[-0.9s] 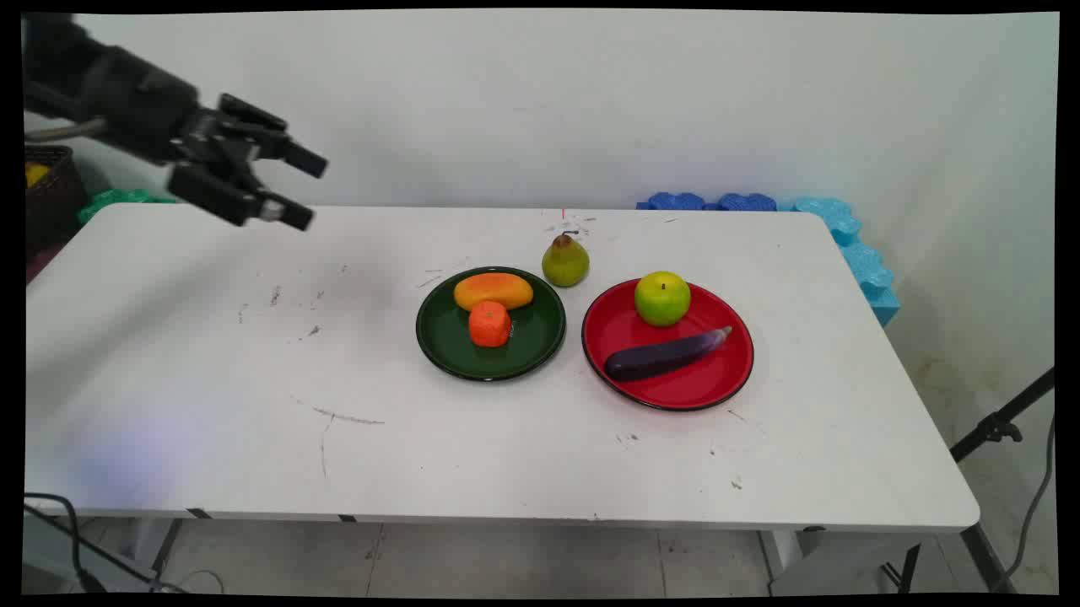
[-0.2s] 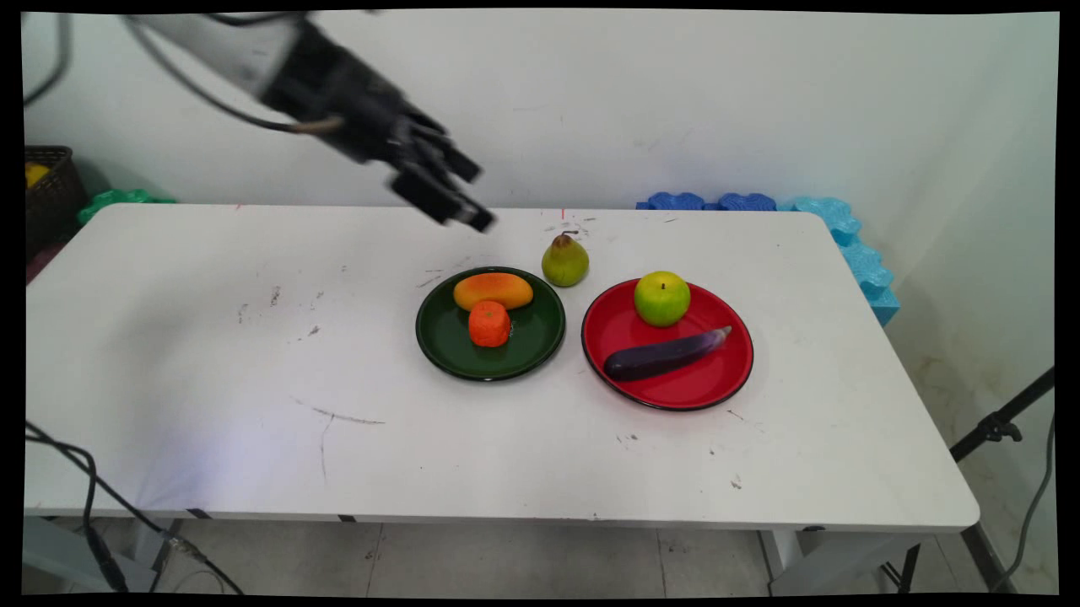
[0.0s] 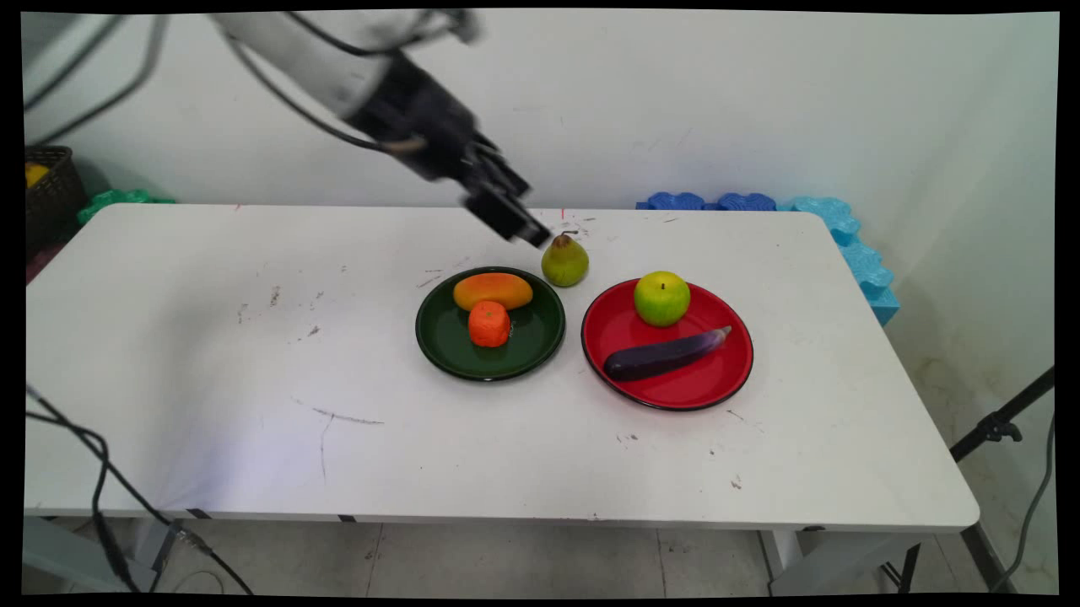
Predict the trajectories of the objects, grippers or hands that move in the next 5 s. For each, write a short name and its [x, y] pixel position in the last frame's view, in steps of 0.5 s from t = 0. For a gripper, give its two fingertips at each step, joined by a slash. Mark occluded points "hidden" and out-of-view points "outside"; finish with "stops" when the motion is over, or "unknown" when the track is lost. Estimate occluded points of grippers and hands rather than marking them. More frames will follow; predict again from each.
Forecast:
purple eggplant: [665, 356] [665, 356] [665, 356] [665, 356] [665, 356] [677, 349] [697, 337] [697, 328] [642, 356] [603, 392] [588, 421]
robot gripper: [545, 241]/[526, 191] [621, 301]/[606, 261] [648, 335]/[636, 303] [667, 362]/[657, 332] [673, 371]/[664, 343] [684, 365]/[675, 338] [702, 351]/[693, 325] [700, 341]/[693, 316] [632, 372]/[631, 343] [583, 409]/[586, 378] [564, 439]/[568, 407]

